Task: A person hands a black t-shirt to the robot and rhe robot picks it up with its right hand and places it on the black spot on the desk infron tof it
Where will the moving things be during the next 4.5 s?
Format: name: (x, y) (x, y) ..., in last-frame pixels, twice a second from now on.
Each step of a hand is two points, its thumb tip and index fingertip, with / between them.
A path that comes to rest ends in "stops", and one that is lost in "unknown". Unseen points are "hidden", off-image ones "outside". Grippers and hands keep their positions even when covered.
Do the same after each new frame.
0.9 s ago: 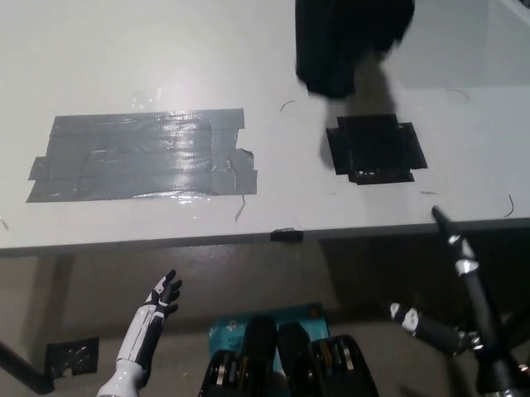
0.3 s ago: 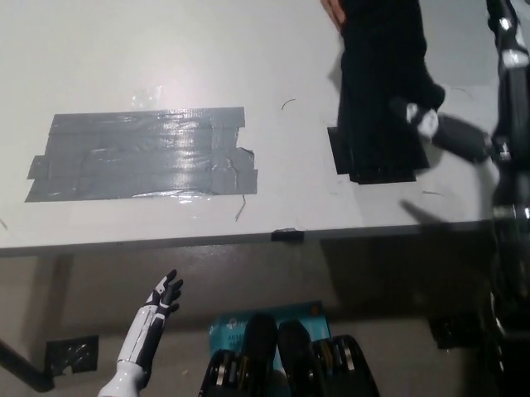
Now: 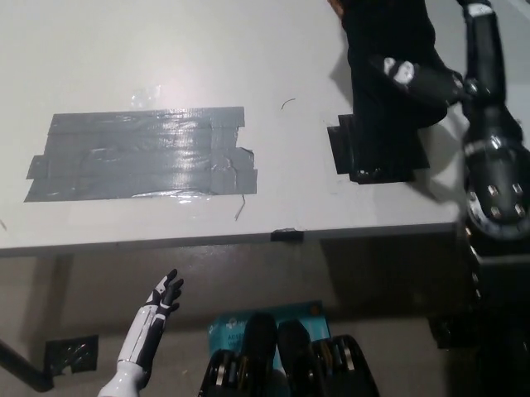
black t-shirt: (393, 70) (378, 70) (371, 81) (411, 82) (396, 101) (380, 124) (377, 129) (375, 135) stops
left robot hand: (178, 305)/(176, 270) (179, 304)/(176, 269) (179, 300)/(176, 265) (180, 297)/(177, 262) (182, 295)/(178, 260) (183, 291)/(180, 256) (190, 297)/(181, 256) (187, 295)/(181, 257) (185, 294)/(181, 258) (183, 293)/(181, 258)
right robot hand: (372, 60)/(454, 0) (326, 45)/(403, 0) (341, 56)/(399, 17) (387, 43)/(435, 6) (380, 95)/(418, 34) (362, 139)/(380, 79) (362, 148)/(379, 82) (387, 115)/(405, 19) (400, 195)/(429, 73) (408, 243)/(444, 106)
human hand: (344, 10)/(342, 19) (339, 5)/(335, 13) (340, 29)/(331, 35) (373, 7)/(366, 12) outside (266, 4)/(258, 10) outside outside outside outside

